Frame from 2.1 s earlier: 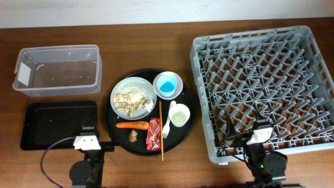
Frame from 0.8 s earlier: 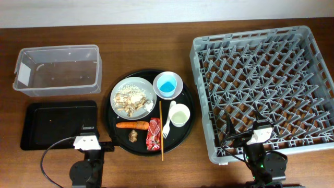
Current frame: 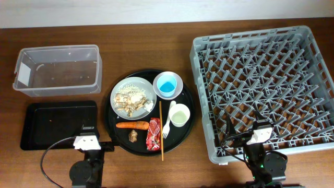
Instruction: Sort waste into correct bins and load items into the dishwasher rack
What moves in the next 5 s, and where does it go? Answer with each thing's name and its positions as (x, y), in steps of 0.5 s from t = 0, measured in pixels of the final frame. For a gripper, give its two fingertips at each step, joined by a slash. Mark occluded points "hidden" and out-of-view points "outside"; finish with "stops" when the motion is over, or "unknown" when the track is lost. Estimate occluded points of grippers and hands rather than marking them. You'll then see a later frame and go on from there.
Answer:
robot's left gripper: (85, 120)/(112, 119) (84, 122)/(112, 120) (88, 117)/(116, 115) (102, 99)/(128, 98) (133, 98)/(156, 102) (142, 103)/(157, 107) (147, 102)/(153, 104) (150, 103)/(150, 103) (107, 74)/(107, 74) (69, 63)/(69, 63) (73, 76)/(91, 71)

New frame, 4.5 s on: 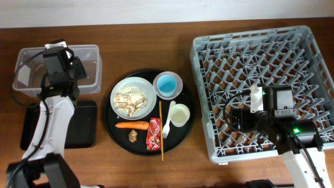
red wrapper: (153, 134) (153, 134) (153, 134) (153, 134) (154, 134) (154, 130) (140, 119) (108, 102) (75, 85) stops
robot's left gripper: (69, 64)/(69, 64) (69, 72)/(87, 68) (126, 120)/(141, 120) (139, 138)/(152, 138) (141, 139)/(154, 139) (151, 140)/(151, 140) (138, 113)/(138, 113) (70, 65)/(70, 65) (71, 71)/(86, 64) (137, 70)/(153, 70) (157, 80)/(161, 80)

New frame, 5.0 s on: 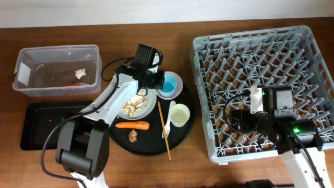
blue cup: (166, 85) (167, 75) (170, 69) (179, 75) (188, 81) (196, 80) (204, 76) (228, 75) (298, 93) (314, 115) (307, 118)
robot's left gripper: (157, 80)/(161, 80) (146, 73)/(146, 73) (161, 65)/(161, 65) (175, 72)/(175, 72) (179, 75)/(179, 75) (179, 75)/(179, 75) (172, 77)/(173, 76) (109, 87)/(110, 87) (86, 89)/(88, 89) stops
robot's right gripper: (230, 118)/(257, 115) (231, 116)/(259, 115) (221, 91)/(232, 80) (206, 101)/(206, 83) (194, 102)/(196, 83) (194, 97)/(196, 83) (194, 91)/(198, 81) (231, 83)/(242, 83) (304, 101)/(318, 111) (310, 113)/(322, 123) (293, 100)/(312, 120)

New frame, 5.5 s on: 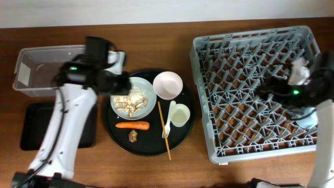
white cup: (179, 115) (179, 115) (174, 97) (173, 70) (183, 70) (184, 72) (185, 73) (183, 75) (184, 74) (183, 74) (198, 73)
robot's left gripper: (122, 87)/(132, 87) (164, 109)/(172, 111) (166, 103)/(166, 103) (159, 65)/(159, 65) (173, 71)/(173, 71) (176, 74)/(176, 74) (175, 74)/(175, 74) (175, 73)/(175, 73) (176, 73)/(176, 73) (176, 73)/(176, 73) (144, 79)/(146, 78)
robot's right gripper: (255, 91)/(278, 101) (242, 95)/(268, 99) (242, 96)/(268, 99) (212, 86)/(223, 78) (189, 88)/(195, 71) (188, 86)/(197, 68) (188, 82)/(191, 69) (188, 84)/(191, 70) (184, 87)/(189, 73) (185, 86)/(188, 74) (192, 85)/(200, 78)

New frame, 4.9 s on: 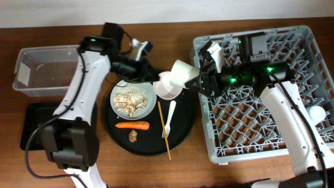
white cup: (185, 75) (251, 64) (305, 88) (302, 91) (299, 91) stops
robot's left gripper: (156, 79)/(158, 78) (101, 88)/(104, 88) (97, 90)/(100, 89) (97, 90)/(100, 89) (97, 90)/(100, 89) (96, 93)/(100, 92) (98, 93)/(101, 92) (99, 93)/(103, 92) stops
robot's right gripper: (188, 84)/(194, 76) (254, 70)/(267, 72) (300, 85)/(314, 92) (294, 84)/(320, 97) (287, 80)/(310, 94) (233, 78)/(254, 82) (175, 70)/(199, 62) (170, 80)/(190, 74) (170, 86)/(184, 82) (175, 86)/(181, 85) (179, 89)/(179, 89)

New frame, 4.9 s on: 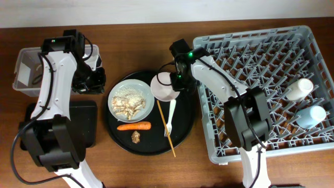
pink bowl: (165, 87) (172, 92) hidden (269, 48) (249, 51) (259, 54) (247, 57) hidden (233, 67) stops
wooden chopstick: (166, 128) (157, 135) stops
white plastic fork: (170, 119) (166, 126) stops
brown food lump: (136, 137) (126, 133) stops
robot's left gripper: (101, 93)/(104, 92) (101, 93)/(104, 92) (101, 93)/(104, 92) (101, 92)/(104, 92) (101, 92)/(104, 92) (101, 92)/(104, 92) (101, 91)/(104, 91) (101, 91)/(104, 91) (104, 91)/(108, 90) (136, 101)/(140, 101) (145, 112)/(151, 113)
robot's right gripper: (179, 88)/(180, 88) (187, 89)/(188, 89) (255, 50)/(255, 50) (272, 51)/(272, 51) (252, 57)/(253, 57) (265, 57)/(265, 57) (255, 62)/(256, 62) (220, 73)/(241, 68) (247, 80)/(276, 85) (231, 85)/(259, 87) (231, 86)/(259, 88)

